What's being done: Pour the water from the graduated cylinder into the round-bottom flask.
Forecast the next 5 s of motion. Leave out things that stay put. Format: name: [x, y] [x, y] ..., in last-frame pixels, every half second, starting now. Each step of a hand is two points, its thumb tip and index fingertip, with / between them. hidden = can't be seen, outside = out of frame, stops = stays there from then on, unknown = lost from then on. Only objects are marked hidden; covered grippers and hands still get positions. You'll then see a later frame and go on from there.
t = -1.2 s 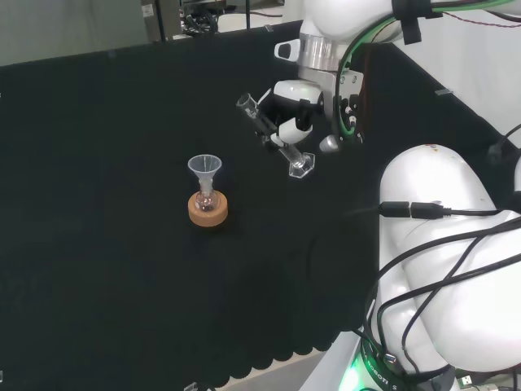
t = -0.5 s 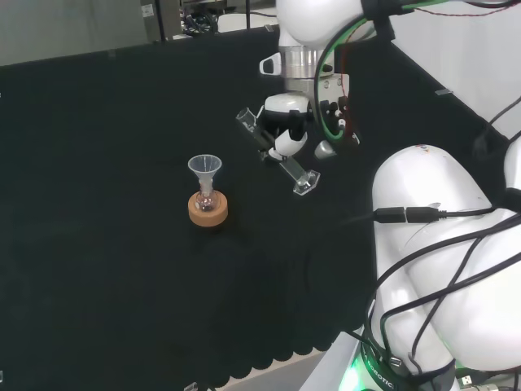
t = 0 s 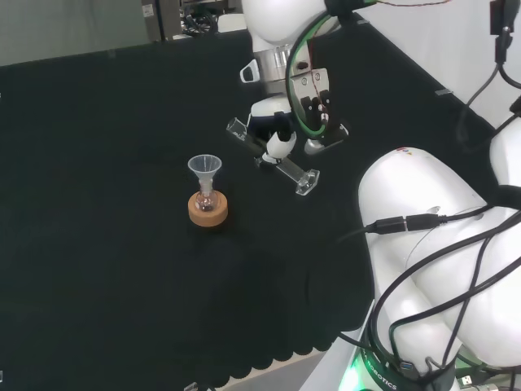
white and black robot hand: [264, 165]/[255, 148] [268, 168]/[256, 152] [267, 172]/[253, 155] [266, 173]/[250, 156] [265, 173]/[248, 157] [265, 173]/[247, 158] [264, 172]/[245, 158] [264, 173]/[245, 159] [261, 170]/[242, 158] stops

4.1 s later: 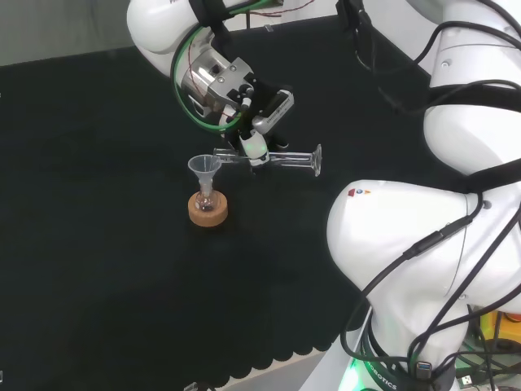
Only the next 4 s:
clear graduated cylinder: [266, 158] [265, 158] [264, 157] [263, 157] [261, 155] [261, 153] [259, 151] [259, 149] [261, 147]
white and black robot hand: [260, 169]/[242, 157] [259, 169]/[240, 157] [258, 168]/[239, 157] [255, 167]/[236, 157] [254, 166]/[235, 157] [253, 164]/[234, 155] [251, 162]/[232, 153] [251, 160]/[233, 149] [253, 158]/[236, 144]

